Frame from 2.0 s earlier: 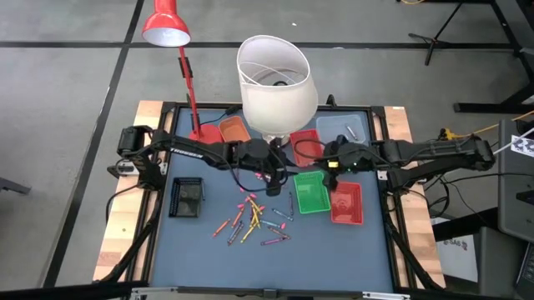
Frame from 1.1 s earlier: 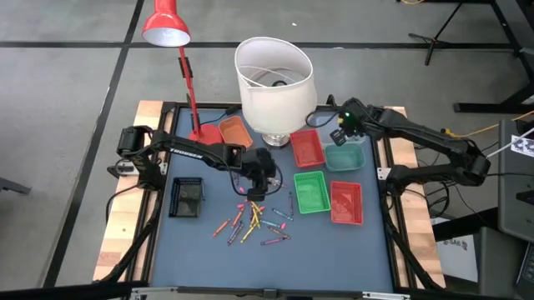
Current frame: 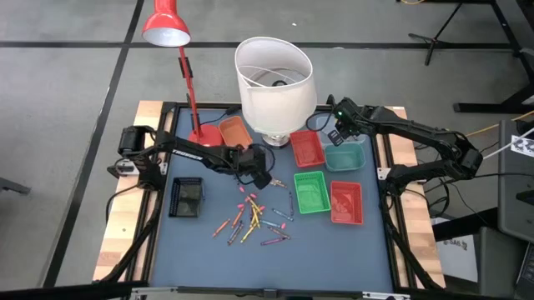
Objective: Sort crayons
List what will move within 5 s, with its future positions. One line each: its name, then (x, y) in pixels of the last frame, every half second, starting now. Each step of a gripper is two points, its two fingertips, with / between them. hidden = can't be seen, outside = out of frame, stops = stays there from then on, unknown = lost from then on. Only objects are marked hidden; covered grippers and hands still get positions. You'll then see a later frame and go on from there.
robot's left gripper: (260, 164)/(264, 168) (260, 162)/(264, 166) (261, 166)/(264, 169) (262, 167)/(263, 168) (261, 162)/(262, 162) (246, 148)/(247, 149) (237, 142)/(238, 143) (237, 142)/(239, 144) (254, 140)/(258, 142) (267, 157)/(271, 160) (276, 168)/(279, 171)

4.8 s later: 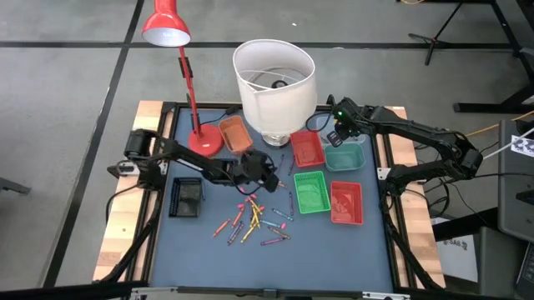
robot's left gripper: (274, 166)/(278, 169) (278, 170)/(281, 173) (280, 170)/(283, 173) (280, 169)/(281, 171) (278, 168)/(279, 168) (268, 161)/(268, 161) (235, 148)/(236, 148) (230, 139)/(231, 140) (228, 135)/(230, 139) (235, 138)/(238, 142) (239, 144)/(241, 147)
robot's right gripper: (340, 130)/(345, 127) (339, 130)/(344, 126) (339, 130)/(344, 126) (338, 131)/(343, 128) (337, 133)/(342, 129) (336, 134)/(341, 130) (331, 141)/(335, 136) (327, 153)/(331, 149) (305, 171)/(308, 165) (278, 181)/(280, 175) (272, 185)/(274, 179)

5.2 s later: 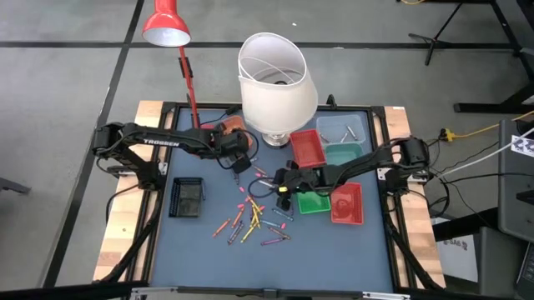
gray crayon: (266, 184) (269, 185) (270, 186) (270, 186) (271, 185) (273, 184) (276, 182) (283, 180) (283, 180) (283, 183) (283, 194)
robot's left gripper: (239, 145)/(242, 149) (240, 145)/(242, 149) (240, 145)/(243, 149) (240, 145)/(242, 149) (240, 147)/(243, 151) (238, 149)/(240, 153) (237, 148)/(239, 152) (249, 153)/(251, 157) (258, 168)/(259, 173) (270, 177)/(271, 181) (275, 182)/(276, 189)
robot's right gripper: (270, 188)/(272, 183) (272, 190)/(273, 185) (274, 191)/(276, 185) (275, 187)/(276, 186) (275, 187)/(275, 187) (276, 189)/(276, 189) (285, 179)/(285, 179) (290, 174)/(290, 174) stops

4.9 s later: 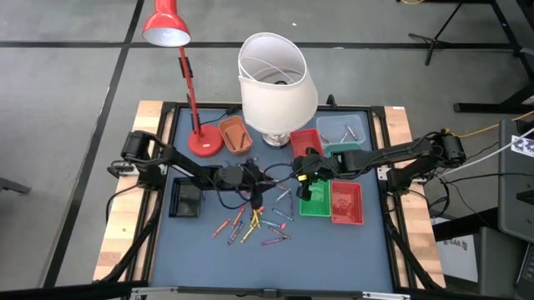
gray crayon: (283, 194) (283, 194) (283, 194) (283, 194) (284, 192) (286, 189) (288, 186) (289, 184) (290, 184) (291, 183) (295, 173)
robot's left gripper: (275, 181)/(276, 186) (286, 192)/(286, 201) (281, 195)/(283, 203) (277, 195)/(279, 201) (277, 197)/(278, 199) (277, 197)/(277, 197) (282, 189)/(282, 190) (284, 185)/(284, 185) (287, 187)/(287, 188) (287, 186)/(287, 187) (287, 173)/(288, 178)
robot's right gripper: (291, 175)/(291, 175) (291, 175)/(291, 175) (291, 175)/(291, 175) (291, 175)/(291, 175) (290, 176)/(291, 175) (290, 184)/(291, 179) (291, 188)/(291, 182) (291, 188)/(291, 182) (292, 188)/(291, 182) (292, 186)/(292, 185) (295, 178)/(295, 177)

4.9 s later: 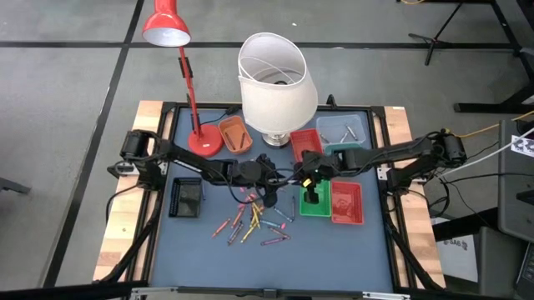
gray crayon: (292, 179) (305, 149) (317, 133) (325, 133) hidden hidden hidden hidden hidden hidden hidden
robot's left gripper: (287, 177)/(288, 183) (280, 154)/(282, 159) (276, 150)/(278, 155) (271, 157)/(273, 162) (245, 166)/(249, 169) (240, 169)/(244, 172) (236, 171)/(241, 174) stops
robot's right gripper: (293, 182)/(293, 181) (313, 155)/(313, 154) (335, 134)/(335, 133) (342, 129)/(344, 127) (337, 135)/(342, 131) stops

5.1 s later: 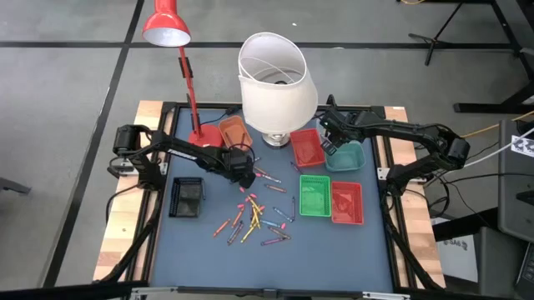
robot's left gripper: (237, 174)/(239, 175) (240, 172)/(240, 172) (238, 145)/(238, 145) (235, 131)/(235, 131) (231, 127)/(234, 128) (238, 133)/(241, 135) (246, 154)/(249, 157) (255, 172)/(257, 175) (273, 185)/(274, 189) (269, 186)/(270, 190) (270, 189)/(270, 189)

